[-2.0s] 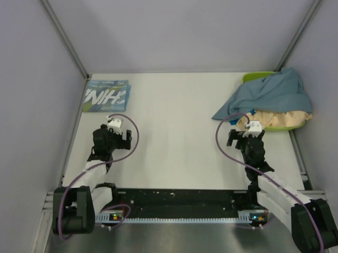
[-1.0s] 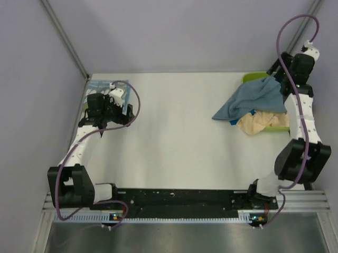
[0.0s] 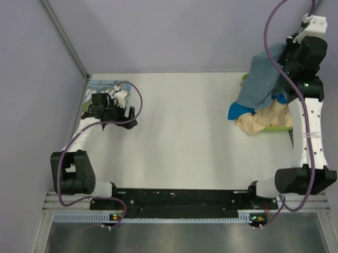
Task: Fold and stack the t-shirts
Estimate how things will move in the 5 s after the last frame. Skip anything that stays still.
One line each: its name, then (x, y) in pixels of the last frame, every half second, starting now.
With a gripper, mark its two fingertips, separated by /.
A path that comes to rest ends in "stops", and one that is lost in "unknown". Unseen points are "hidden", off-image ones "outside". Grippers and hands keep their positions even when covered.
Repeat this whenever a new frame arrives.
grey-blue t-shirt: (263, 77) (183, 96) (175, 129) (175, 129) (172, 126) (168, 117) (163, 85) (163, 94) (151, 122) (172, 137) (172, 137)
robot's left gripper: (125, 118)/(137, 123) (103, 112)/(120, 116) (97, 111)/(112, 114) (127, 131)/(137, 141) (134, 121)/(141, 129) (134, 112)/(134, 112) (93, 61)/(93, 61) (109, 77)/(109, 77) (160, 65)/(160, 65) (168, 65)/(179, 78) (179, 127)/(180, 140)
robot's right gripper: (285, 47)/(286, 47) (205, 51)/(205, 50) (191, 87)/(198, 88) (188, 117)/(196, 114) (191, 135)/(192, 135) (195, 101)/(196, 101) (216, 63)/(216, 63) (199, 50)/(205, 50) (207, 85)/(217, 84) (218, 102)/(231, 102) (204, 129)/(213, 130)

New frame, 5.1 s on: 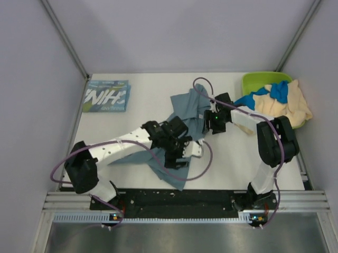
grey-blue t-shirt: (172, 137) (178, 131) (178, 129) (182, 130) (176, 116) (154, 104) (157, 113) (161, 120) (161, 120) (163, 120) (184, 115)
robot's left gripper: (181, 153)/(178, 169) (188, 176)/(180, 193) (181, 176)/(181, 176) (152, 96)/(152, 96) (104, 80)/(104, 80) (60, 61)/(60, 61) (95, 54)/(106, 58) (115, 90)/(124, 100) (108, 157)/(114, 172) (110, 155)/(110, 155) (92, 113)/(92, 113)
robot's right gripper: (203, 132)/(212, 133) (200, 130)/(207, 130) (204, 129)/(204, 129) (225, 114)/(225, 115) (233, 92)/(233, 92) (259, 75)/(260, 75) (231, 63)/(233, 63) (216, 106)/(230, 105) (209, 148)/(222, 146) (212, 144)/(212, 144) (244, 84)/(245, 84)

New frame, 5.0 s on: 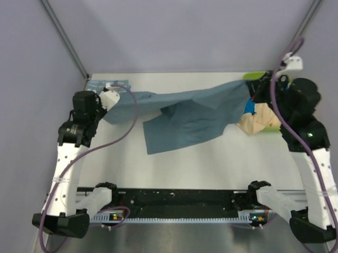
grey-blue t-shirt: (186, 115) (188, 111) (178, 100) (185, 74) (202, 93) (188, 132) (185, 137) (185, 135) stops
robot's left gripper: (89, 111)/(89, 111) (41, 85)/(41, 85) (86, 53)/(86, 53) (69, 38)/(69, 38) (88, 99)/(88, 99) (100, 170)/(100, 170) (102, 161)/(102, 161) (113, 138)/(113, 138) (116, 137)/(117, 138) (103, 107)/(108, 111) (117, 146)/(120, 157)
robot's right gripper: (248, 81)/(248, 81) (300, 53)/(301, 52) (249, 23)/(250, 23) (270, 10)/(271, 10) (263, 80)/(264, 80) (236, 151)/(236, 151) (233, 161)/(234, 161) (237, 145)/(237, 145) (240, 134)/(240, 134) (238, 121)/(251, 126) (234, 154)/(244, 165)

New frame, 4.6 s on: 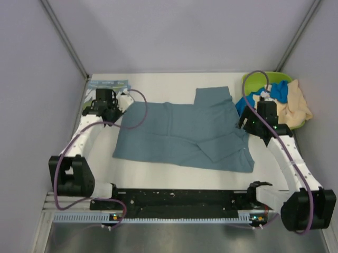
grey-blue t-shirt: (186, 134) (186, 133) (183, 135) (176, 141) (173, 143) (173, 143) (173, 143) (173, 143) (172, 144) (172, 146) (172, 148)
robot's left gripper: (109, 116)/(113, 120) (118, 146)/(120, 156) (114, 157)/(114, 157) (105, 175)/(105, 175) (97, 152)/(102, 162) (99, 116)/(107, 118) (96, 116)/(106, 117) (102, 119)/(110, 119) (103, 121)/(107, 123) (106, 125)/(106, 125) (107, 141)/(107, 141)
robot's right gripper: (238, 124)/(252, 130) (235, 155)/(245, 166) (246, 163)/(246, 164) (241, 155)/(249, 163) (239, 137)/(248, 144) (205, 81)/(215, 81) (200, 93)/(208, 92) (202, 95)/(202, 95) (202, 94)/(202, 94) (203, 96)/(203, 96) (218, 130)/(219, 130)

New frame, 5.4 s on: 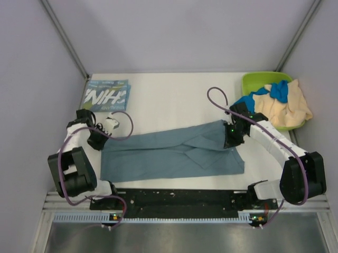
robot's left gripper: (103, 149)/(103, 149) (98, 132)/(98, 132) (97, 141)/(101, 146) (133, 119)/(135, 122) (200, 135)/(201, 138) (203, 140)/(204, 143) (203, 132)/(205, 136) (203, 139)/(204, 141) (203, 139)/(203, 140) (202, 140)/(202, 140) (199, 141)/(199, 142)
robot's right gripper: (225, 147)/(226, 147) (226, 144)/(226, 144) (225, 154)/(225, 154) (224, 153)/(224, 153) (222, 159)/(223, 159) (222, 157)/(222, 157) (222, 156)/(222, 157) (222, 156)/(223, 157) (223, 156)/(223, 156) (223, 154)/(223, 154) (220, 154)/(220, 154)

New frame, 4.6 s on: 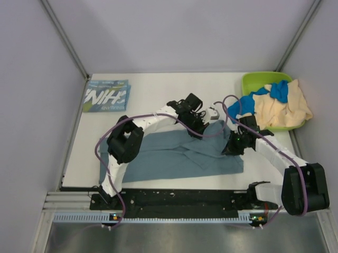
robot's left gripper: (202, 139)/(202, 139) (200, 138)/(202, 141) (200, 139)/(203, 144) (202, 143)/(202, 143) (196, 139)/(196, 139) (188, 136)/(188, 136) (189, 131)/(189, 131) (184, 130)/(187, 133) (183, 128)/(184, 129) (180, 145)/(181, 147) (169, 128)/(172, 133)
robot's right gripper: (223, 153)/(223, 153) (220, 155)/(220, 155) (221, 157)/(221, 158) (221, 157)/(222, 157) (220, 156)/(221, 156) (218, 145)/(218, 145) (219, 129)/(220, 129) (219, 130)/(225, 130) (223, 131)/(223, 131) (222, 151)/(222, 151) (225, 126)/(232, 127)

